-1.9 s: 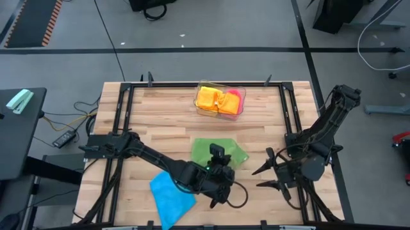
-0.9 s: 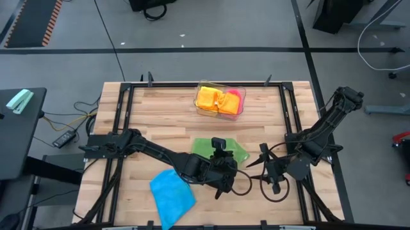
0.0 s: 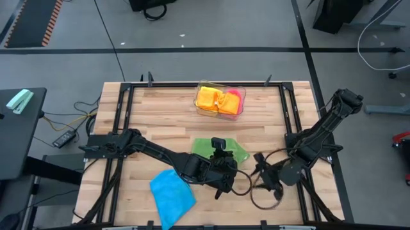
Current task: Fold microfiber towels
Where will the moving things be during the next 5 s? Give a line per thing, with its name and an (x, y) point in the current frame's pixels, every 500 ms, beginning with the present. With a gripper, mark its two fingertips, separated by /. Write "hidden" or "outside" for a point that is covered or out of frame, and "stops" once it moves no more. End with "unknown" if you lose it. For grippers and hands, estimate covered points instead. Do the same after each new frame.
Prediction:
robot's right gripper: (252, 188)/(247, 178) (245, 156)/(246, 146) (248, 153)/(250, 143) (255, 184)/(252, 173) (256, 182)/(253, 172) (248, 155)/(250, 145) (248, 156)/(250, 146) (250, 173)/(248, 163) (246, 157)/(247, 147) (245, 155)/(246, 146) (253, 184)/(249, 174)

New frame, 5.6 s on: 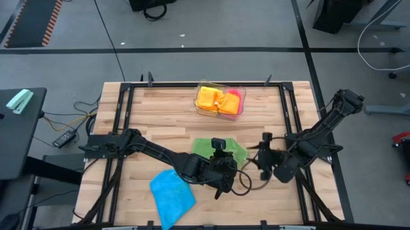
robot's right gripper: (246, 159)/(247, 149) (245, 148)/(247, 138) (242, 151)/(244, 142) (242, 151)/(244, 142) (242, 151)/(244, 142) (243, 151)/(244, 142) (250, 148)/(251, 137) (256, 141)/(257, 130) (259, 137)/(260, 126) (258, 139)/(259, 128) (268, 155)/(266, 144)

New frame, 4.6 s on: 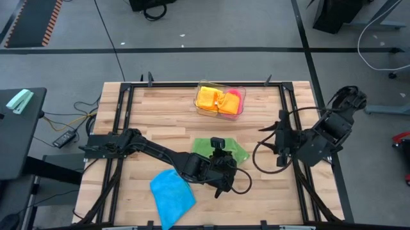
green microfiber towel: (218, 155) (218, 155) (218, 155) (218, 155) (222, 156) (232, 161) (240, 163) (235, 166) (232, 168) (229, 168) (230, 165)
robot's left gripper: (231, 151)/(231, 152) (228, 151)/(228, 152) (228, 151)/(228, 152) (228, 151)/(228, 151) (231, 151)/(231, 151) (250, 155)/(250, 156) (262, 153)/(262, 154) (250, 158)/(250, 159) (235, 159)/(235, 161) (232, 161)/(232, 163) (240, 151)/(240, 152)
robot's right gripper: (258, 142)/(259, 130) (271, 158)/(269, 147) (288, 168)/(284, 158) (286, 166)/(285, 160) (267, 162)/(266, 157) (256, 161)/(256, 157) (249, 161)/(248, 156) (254, 161)/(253, 156) (269, 156)/(268, 151) (266, 162)/(265, 156) (258, 174)/(257, 165)

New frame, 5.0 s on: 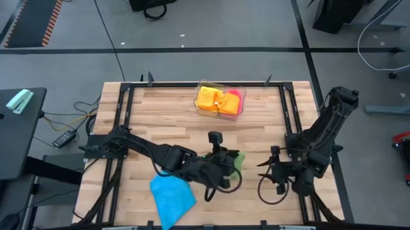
green microfiber towel: (229, 165) (241, 176) (237, 196) (224, 184) (222, 172) (221, 167) stops
robot's left gripper: (239, 151)/(239, 152) (249, 157)/(250, 160) (251, 188)/(251, 190) (234, 144)/(234, 145) (228, 137)/(228, 137) (227, 152)/(227, 153) (240, 153)/(240, 155) (222, 161)/(222, 168) (225, 170)/(224, 176) (226, 166)/(226, 174) (220, 163)/(220, 168)
robot's right gripper: (258, 174)/(257, 166) (261, 177)/(260, 167) (269, 184)/(267, 174) (263, 175)/(262, 165) (255, 171)/(255, 162) (252, 170)/(252, 161) (247, 166)/(247, 157) stops

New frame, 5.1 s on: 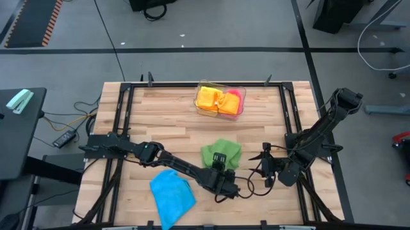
green microfiber towel: (221, 165) (225, 167) (229, 170) (232, 169) (236, 169) (235, 169) (236, 169) (237, 169) (236, 171) (233, 174) (233, 174)
robot's left gripper: (220, 164)/(220, 168) (222, 165)/(222, 166) (232, 164)/(232, 165) (240, 158)/(240, 159) (240, 157)/(241, 159) (237, 157)/(237, 158) (237, 157)/(237, 158) (237, 157)/(237, 158) (232, 159)/(232, 160) (230, 164)/(230, 166) (239, 173)/(238, 178)
robot's right gripper: (249, 168)/(248, 160) (249, 171)/(248, 162) (244, 174)/(243, 165) (241, 166)/(242, 158) (243, 157)/(245, 149) (247, 179)/(245, 171) (247, 180)/(245, 172) (247, 184)/(246, 181) (252, 185)/(252, 185) (256, 182)/(255, 181) (262, 184)/(261, 184)

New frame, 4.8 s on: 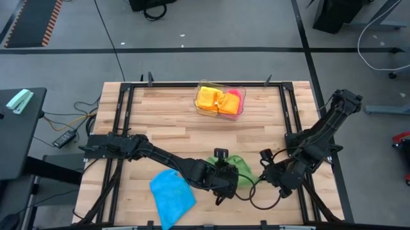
green microfiber towel: (232, 173) (236, 175) (236, 178) (236, 181) (236, 181) (239, 183) (247, 179) (260, 205) (238, 169) (235, 167) (232, 164)
robot's left gripper: (231, 166)/(231, 168) (248, 173)/(247, 181) (243, 177)/(242, 184) (242, 164)/(242, 173) (238, 171)/(238, 175) (236, 184)/(236, 185) (237, 183)/(237, 184) (239, 202)/(238, 204) (241, 137)/(241, 138) (237, 118)/(238, 119) (225, 163)/(225, 165)
robot's right gripper: (259, 179)/(259, 179) (263, 188)/(263, 187) (269, 199)/(269, 198) (268, 197)/(268, 196) (267, 196)/(267, 196) (270, 203)/(270, 202) (272, 194)/(271, 193) (285, 204)/(284, 204) (263, 141)/(263, 141) (259, 114)/(259, 114) (257, 163)/(257, 162)

